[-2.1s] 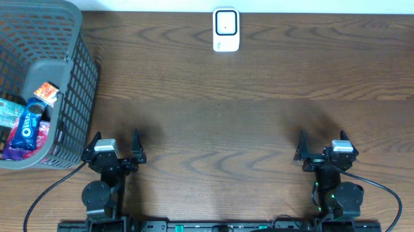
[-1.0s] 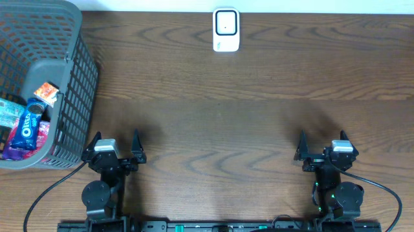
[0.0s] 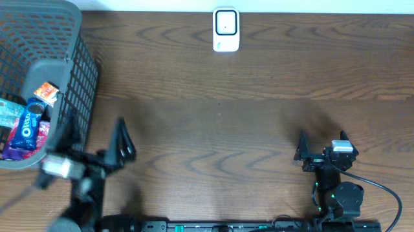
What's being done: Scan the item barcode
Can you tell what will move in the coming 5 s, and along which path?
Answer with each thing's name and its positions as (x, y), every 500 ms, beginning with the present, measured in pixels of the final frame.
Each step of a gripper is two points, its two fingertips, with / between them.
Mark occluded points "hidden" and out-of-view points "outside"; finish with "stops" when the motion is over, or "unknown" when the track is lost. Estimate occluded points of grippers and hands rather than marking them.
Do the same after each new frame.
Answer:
blue Oreo packet: (29, 124) (29, 124) (29, 124) (29, 124) (29, 124) (23, 103) (12, 66) (10, 52) (43, 115) (43, 117) (47, 102)
pink and purple pack: (27, 140) (27, 140) (27, 140) (27, 140) (27, 140) (30, 124) (35, 96) (34, 83) (52, 133) stops
left gripper: (71, 113)/(121, 117) (79, 48)/(124, 50) outside (11, 106)/(33, 105) (24, 118)/(45, 119) (23, 108)/(39, 109) (15, 86)/(30, 88) (12, 76)/(27, 80) (36, 111)/(50, 110) (36, 117)/(49, 115) (39, 101)/(52, 102)

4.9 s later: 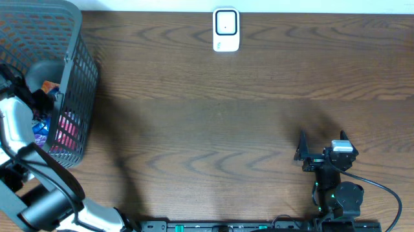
blue Oreo packet: (44, 115) (59, 49) (123, 44) (219, 79) (277, 101) stops
left gripper: (36, 113)/(49, 113) (51, 53)/(66, 54) (115, 45)/(126, 50) (213, 73)/(215, 82) (231, 57)/(228, 77) (125, 38)/(128, 59) (10, 110)/(29, 110) (31, 126)/(48, 124) (34, 128)/(49, 126) (13, 119)/(29, 118) (27, 120)/(43, 113)

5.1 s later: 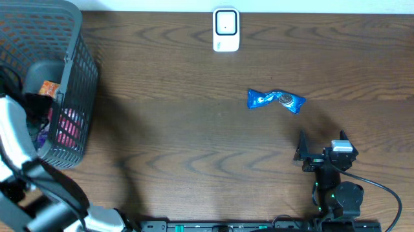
pink and purple pack: (56, 129) (54, 130) (53, 129) (54, 124) (54, 124) (54, 124) (53, 124) (31, 84) (60, 38) (182, 55) (225, 89)
small orange packet: (50, 90) (50, 90) (50, 90) (50, 90) (50, 90) (50, 90) (50, 90) (53, 84) stops
left gripper: (34, 121)/(50, 112) (35, 129)/(50, 124) (28, 126)/(41, 122) (0, 113)/(9, 111) (16, 115)/(32, 107) (32, 122)/(48, 115) (36, 124)/(49, 119) (18, 88)/(31, 92) (42, 39)/(56, 59) (170, 43)/(174, 64) (219, 71)/(218, 87)

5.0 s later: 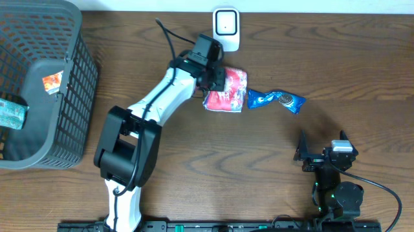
small orange packet: (54, 82) hidden hidden (54, 82) hidden hidden hidden hidden (146, 8) (188, 42) (199, 85)
left gripper: (224, 75)/(222, 90) (157, 18)/(162, 37) (102, 27)/(111, 38) (51, 59)/(64, 59) (40, 71)/(54, 68) (43, 76)/(56, 73) (46, 81)/(59, 77) (76, 58)/(86, 61) (124, 17)/(131, 31) (186, 38)/(189, 52) (200, 80)/(203, 89)

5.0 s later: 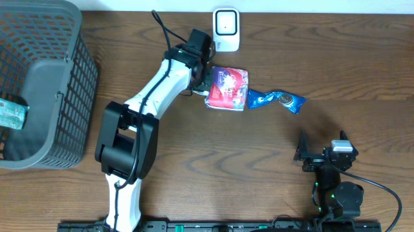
left gripper: (201, 82)/(204, 92) (183, 64)/(194, 77) (122, 3)/(133, 31) (11, 49)/(32, 55) (17, 78)/(37, 77) (19, 88)/(38, 85) (20, 93)/(38, 90) (22, 95)/(41, 91) (30, 85)/(50, 80) (36, 78)/(56, 72) (36, 90)/(54, 86)

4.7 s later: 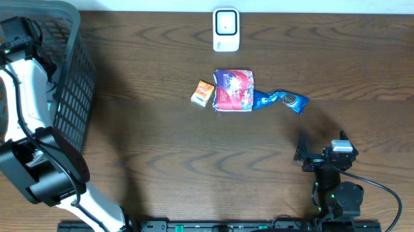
teal packet: hidden hidden hidden hidden (34, 102) (35, 29) (173, 18) (259, 54) (271, 67) (269, 72) (267, 76)
left gripper: (36, 81)/(54, 74) (36, 97)/(54, 93) (32, 103)/(49, 102) (34, 102)/(49, 101) (27, 94)/(41, 93) (29, 31)/(46, 43) (171, 20)/(175, 38) (258, 55)/(256, 70) (228, 64)/(230, 81) (175, 64)/(182, 85) (128, 63)/(141, 89)

